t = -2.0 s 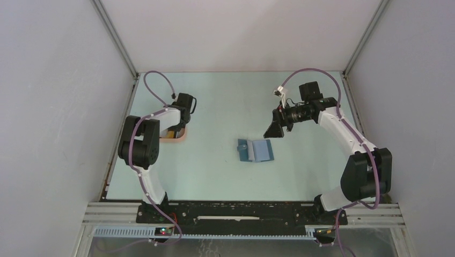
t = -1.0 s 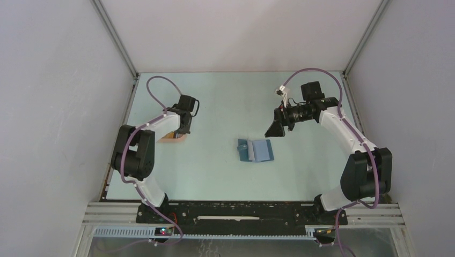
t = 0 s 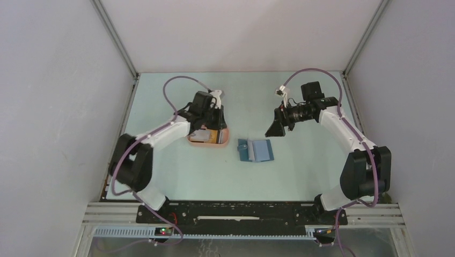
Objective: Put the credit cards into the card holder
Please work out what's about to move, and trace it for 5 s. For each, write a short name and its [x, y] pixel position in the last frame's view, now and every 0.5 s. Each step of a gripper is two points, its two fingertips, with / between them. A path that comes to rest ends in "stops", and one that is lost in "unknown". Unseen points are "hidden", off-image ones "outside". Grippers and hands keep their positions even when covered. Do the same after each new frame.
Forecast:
robot's left gripper: [224, 126]/[226, 126] [184, 130]/[197, 127] [185, 130]/[192, 128] [190, 135]/[192, 135] [188, 135]/[192, 134] [186, 140]/[191, 139] [189, 139]/[191, 138] stops
robot's right gripper: [266, 134]/[271, 127] [234, 135]/[240, 131] [207, 131]/[213, 131] [205, 135]/[215, 136] [203, 135]/[211, 135] [203, 134]/[211, 135] [201, 135]/[209, 137] [202, 135]/[209, 137] [202, 134]/[207, 135] [203, 133]/[206, 134] [200, 132]/[203, 133]

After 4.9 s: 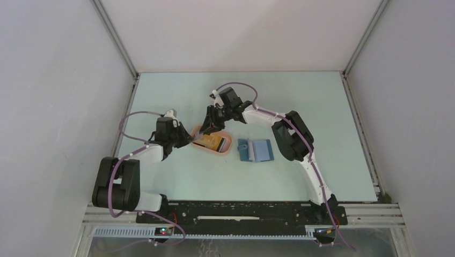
white credit card: [199, 136] [201, 137] [205, 130] [226, 136] [246, 150] [249, 163] [251, 163] [252, 162] [250, 157] [250, 148] [258, 148]
robot's left gripper: [191, 139]/[192, 138] [191, 139]/[192, 138] [186, 134]/[191, 132] [194, 127]/[201, 127] [222, 138]/[227, 145] [240, 149]/[243, 159] [241, 155]/[244, 163] [245, 165]/[245, 165] [242, 162]/[242, 162] [246, 154]/[246, 154] [256, 152]/[256, 152]
robot's right gripper: [200, 132]/[203, 133] [206, 135]/[206, 135] [210, 127]/[210, 127] [225, 130]/[225, 130] [254, 145]/[254, 145] [254, 159]/[254, 159] [255, 158]/[255, 158] [255, 158]/[255, 158] [263, 153]/[260, 143] [267, 136]/[268, 136] [268, 141]/[268, 141]

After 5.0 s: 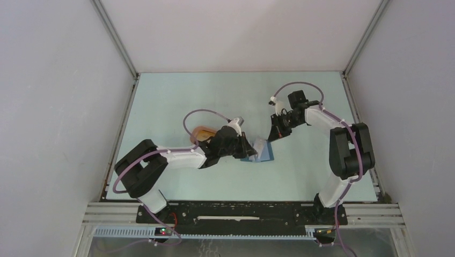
white credit card: [258, 148] [252, 149] [249, 150] [248, 151] [249, 151] [251, 151] [252, 152] [253, 150] stops
robot's left gripper: [256, 152]/[256, 152] [251, 154]/[251, 154] [246, 154]/[246, 154] [246, 155]/[246, 155] [247, 156]/[247, 156] [248, 158]/[248, 158] [248, 160]/[248, 160] [251, 155]/[251, 155] [252, 153]/[252, 153] stops
robot's right gripper: [268, 141]/[268, 141] [267, 145]/[267, 145] stops

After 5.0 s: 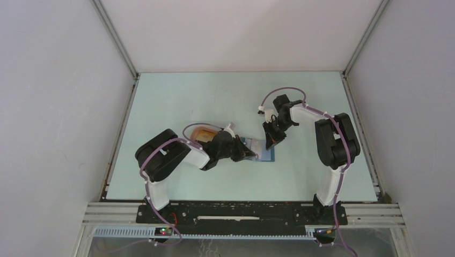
white credit card: [256, 149] [256, 150] [255, 151] [254, 151] [253, 151] [253, 151] [255, 151] [257, 151] [260, 151] [264, 152] [265, 153]
robot's right gripper: [267, 149]/[267, 149] [263, 144]/[264, 144] [260, 146]/[260, 146] [263, 148]/[263, 148] [263, 148]/[263, 148] [263, 148]/[263, 148] [267, 142]/[267, 142] [277, 145]/[277, 145] [274, 149]/[274, 149] stops

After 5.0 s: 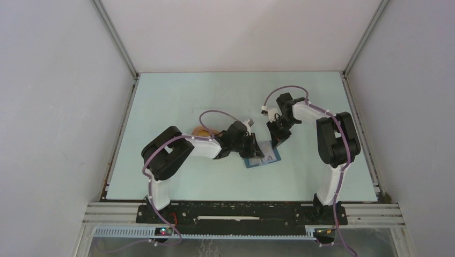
robot's left gripper: [261, 156]/[264, 156] [257, 153]/[260, 152] [260, 150]/[262, 150] [255, 143]/[258, 143] [240, 127]/[245, 130] [218, 134]/[233, 142] [227, 143]/[240, 150] [230, 144]/[242, 150] stops
robot's right gripper: [273, 147]/[273, 147] [273, 147]/[273, 147] [273, 147]/[273, 147] [277, 131]/[278, 130] [269, 133]/[279, 121] [266, 144]/[275, 139] [266, 147]/[274, 145] stops

